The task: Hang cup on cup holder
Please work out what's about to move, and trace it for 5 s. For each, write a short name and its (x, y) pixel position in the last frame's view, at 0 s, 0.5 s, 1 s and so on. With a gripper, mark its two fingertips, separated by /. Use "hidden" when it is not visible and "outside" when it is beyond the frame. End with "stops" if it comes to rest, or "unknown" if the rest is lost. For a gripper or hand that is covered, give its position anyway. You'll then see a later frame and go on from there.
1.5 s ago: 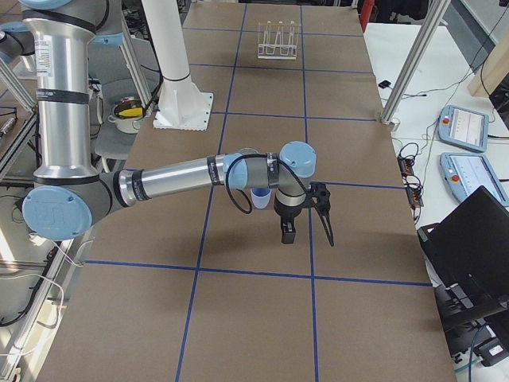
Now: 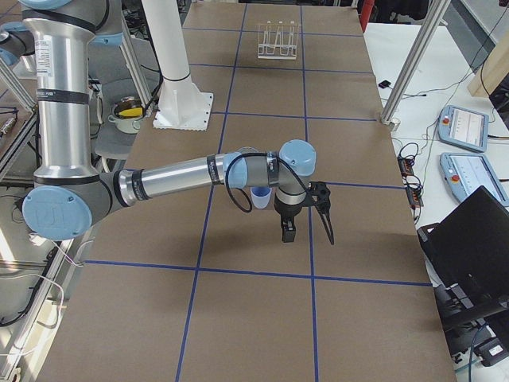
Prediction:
light blue cup: (261, 195) (261, 195) (261, 195) (261, 195) (261, 195) (261, 195) (261, 195) (261, 194) (261, 191) (261, 188) (265, 182)
robot's right gripper: (282, 213)/(285, 239) (282, 212)/(286, 238) (283, 209)/(287, 234) (286, 199)/(295, 222) (279, 186)/(290, 206) (264, 182)/(276, 201) (259, 187)/(271, 206) (256, 191)/(267, 209) (258, 192)/(268, 207) (261, 197)/(265, 203) (267, 187)/(267, 188)

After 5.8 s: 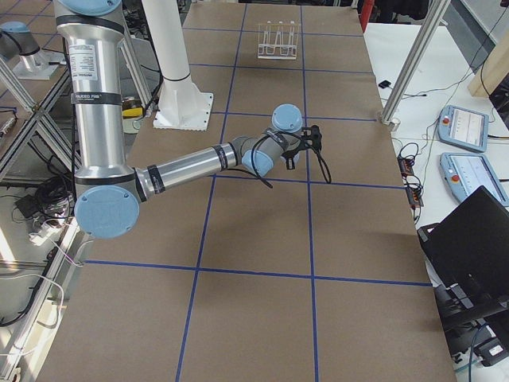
light blue cup: (291, 154) hidden hidden hidden (274, 78) (269, 62) (268, 52) (267, 44) (264, 40) (260, 37) (258, 35)
robot's left gripper: outside/(290, 5) (297, 10)/(296, 14) (300, 22)/(302, 24) (297, 41)/(301, 39) (288, 50)/(295, 44) (286, 51)/(295, 41) (274, 50)/(284, 35) (266, 44)/(277, 27) (262, 42)/(274, 26) (257, 42)/(269, 25) (253, 40)/(266, 24)
robot's right gripper: (289, 159)/(289, 160) (294, 142)/(294, 143) (289, 121)/(288, 122) (279, 102)/(278, 103) (269, 86)/(269, 87) (264, 69)/(263, 70) (264, 55)/(263, 56) (263, 51)/(262, 52) (259, 48)/(259, 49) (255, 45)/(255, 46) (254, 44)/(253, 45)

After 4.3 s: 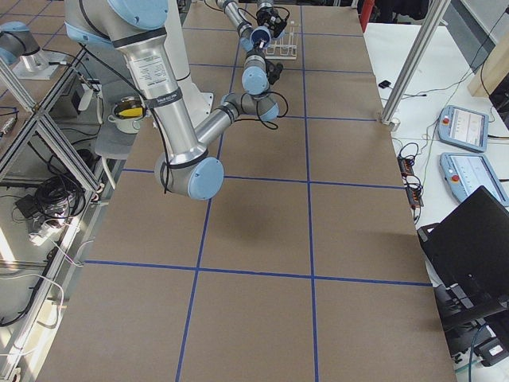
light blue cup: (261, 37) (259, 35) (257, 34) (257, 33) (256, 33) (256, 33) (262, 31) (282, 25) (301, 19) (319, 13) (313, 11)
robot's left gripper: (258, 43)/(270, 26) (255, 40)/(267, 23) (251, 41)/(264, 25) (252, 39)/(265, 23) (252, 39)/(265, 23) (253, 37)/(263, 25) (253, 37)/(263, 24) (270, 30)/(279, 16) (296, 22)/(303, 9) (315, 12)/(320, 5) (312, 8)/(315, 7)
robot's right gripper: (256, 46)/(255, 47) (255, 44)/(254, 45) (252, 43)/(252, 44) (251, 43)/(250, 44) (250, 43)/(250, 44) (254, 38)/(251, 45) (263, 34)/(253, 54) (270, 47)/(263, 68) (287, 75)/(285, 99) (307, 113)/(308, 137) (314, 151)/(321, 175)

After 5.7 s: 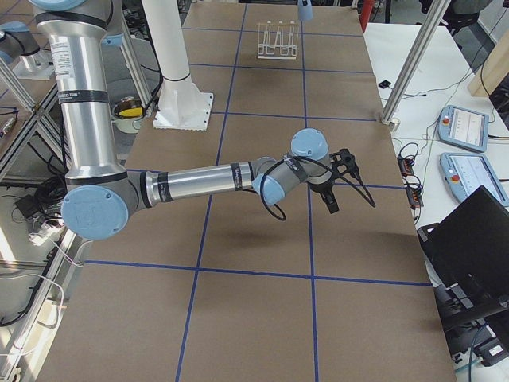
light blue cup: (305, 9) (298, 13) (292, 17) (289, 20) (291, 22) (292, 24) (292, 26) (293, 28) (293, 31) (292, 33) (291, 36)
robot's left gripper: (303, 2)/(305, 7) (296, 5)/(298, 9) (290, 9)/(291, 14) (290, 13)/(290, 19) (291, 16)/(292, 22) (293, 18)/(293, 24) (293, 19)/(293, 25) (293, 21)/(293, 27) (294, 24)/(294, 30) stops
robot's right gripper: (321, 186)/(332, 208) (320, 192)/(330, 216) stops

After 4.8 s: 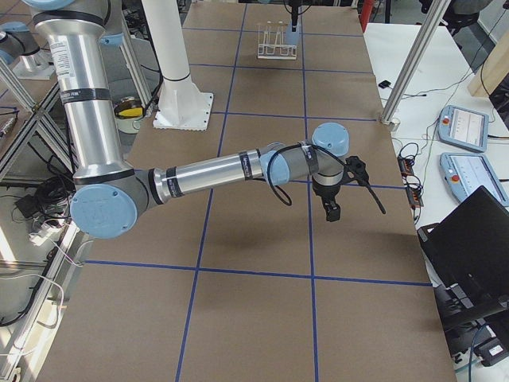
robot's left gripper: (293, 26)/(293, 33) (293, 24)/(293, 32) (294, 19)/(292, 26) (298, 1)/(294, 9) outside stops
robot's right gripper: (319, 195)/(330, 218) (319, 195)/(330, 218) (320, 194)/(331, 217) (320, 198)/(329, 223) (317, 205)/(326, 230) (313, 209)/(322, 234) (310, 211)/(319, 236) stops

